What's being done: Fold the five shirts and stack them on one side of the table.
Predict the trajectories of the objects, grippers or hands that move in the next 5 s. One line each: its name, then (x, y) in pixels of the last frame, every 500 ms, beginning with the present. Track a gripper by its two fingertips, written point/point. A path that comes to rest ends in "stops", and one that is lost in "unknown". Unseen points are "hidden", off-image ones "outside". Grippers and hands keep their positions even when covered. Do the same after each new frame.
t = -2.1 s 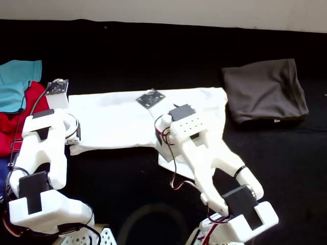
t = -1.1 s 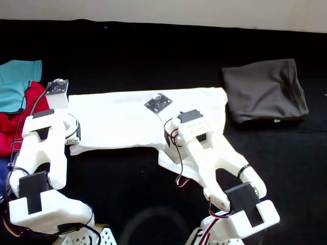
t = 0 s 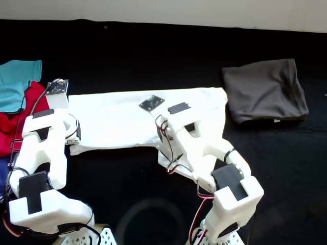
right gripper: (174, 160)/(177, 158) (173, 158)/(176, 156) (173, 156)/(176, 155) (173, 151)/(176, 150) (173, 145)/(176, 144) (172, 144)/(175, 142) (170, 148)/(173, 146) (169, 152)/(172, 151) (182, 150)/(185, 149) (204, 144)/(207, 143) (214, 134)/(217, 133)

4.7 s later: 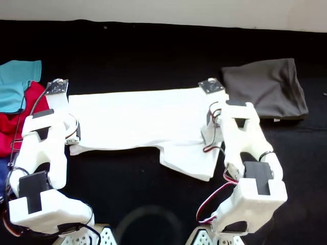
white shirt: (154, 126) (156, 125) (156, 125) (155, 125) (154, 125) (154, 125) (154, 125) (150, 119) (148, 117) stops
left gripper: (75, 138)/(72, 138) (66, 135)/(63, 135) (78, 128)/(75, 128) (85, 137)/(82, 137) stops
right gripper: (213, 141)/(216, 140) (215, 130)/(218, 129) (201, 161)/(205, 159) (203, 162)/(209, 160) (192, 167)/(202, 161) (182, 170)/(190, 164) (185, 164)/(189, 162) (193, 129)/(196, 127) (197, 107)/(200, 106) (201, 91)/(204, 90) (198, 115)/(207, 114)

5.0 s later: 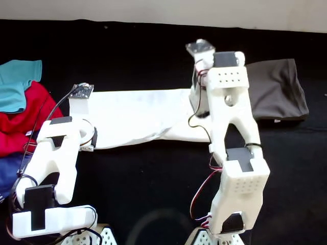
white shirt: (147, 116) (147, 116) (147, 117) (146, 117) (146, 117) (146, 117) (146, 117) (146, 117) (142, 118) (129, 121) (125, 121)
left gripper: (86, 139)/(83, 138) (86, 139)/(83, 138) (86, 139)/(83, 138) (86, 139)/(83, 138) (86, 139)/(83, 138) (86, 139)/(83, 138) (85, 137)/(82, 136) (83, 131)/(73, 133) (78, 126)/(62, 130) (61, 129)/(53, 131) (69, 126)/(66, 127)
right gripper: (198, 115)/(207, 114) (175, 129)/(179, 127) (168, 127)/(172, 125) (161, 125)/(164, 123) (161, 125)/(164, 123) (191, 116)/(194, 115) (202, 101)/(205, 100) (206, 119)/(209, 118) (211, 142)/(214, 141) (221, 150)/(224, 149) (230, 160)/(233, 159)

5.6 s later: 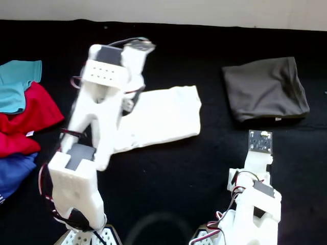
white shirt: (139, 117) (152, 114) (160, 112) (161, 113) (162, 113) stops
left gripper: (126, 112)/(123, 111) (157, 108)/(154, 107) (173, 106)/(170, 104) (167, 105)/(163, 104) (160, 104)/(157, 103) (172, 115)/(169, 114) (198, 129)/(195, 127) (191, 128)/(188, 126) (192, 105)/(189, 103) (182, 93)/(179, 92) (169, 85)/(166, 84)

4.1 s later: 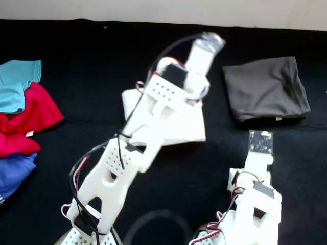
white shirt: (163, 114) (164, 114) (164, 113) (165, 113) (165, 113) (165, 113) (165, 113) (165, 113) (165, 114) (205, 90) (242, 88)
left gripper: (193, 100)/(190, 99) (179, 92)/(176, 90) (166, 83)/(163, 82) (148, 82)/(145, 81) (109, 110)/(106, 109) (80, 139)/(77, 139) (83, 152)/(80, 152) stops
right gripper: (241, 173)/(244, 174) (241, 171)/(245, 171) (242, 168)/(246, 169) (239, 160)/(243, 160) (221, 126)/(229, 126) (201, 97)/(213, 97) (186, 98)/(204, 99) (182, 103)/(199, 104) (187, 106)/(194, 107) (224, 73)/(228, 73) (264, 73)/(268, 72)

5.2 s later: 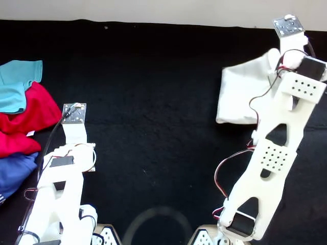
white shirt: (256, 90) (263, 85) (268, 82) (269, 83) (270, 86) stops
right gripper: (279, 77)/(284, 76) (284, 73)/(288, 72) (286, 71)/(292, 70) (287, 71)/(295, 70) (288, 76)/(296, 75) (279, 68)/(284, 68) (284, 81)/(287, 81) (299, 76)/(302, 77) (302, 71)/(305, 72) (299, 74)/(302, 75) (301, 97)/(305, 98)

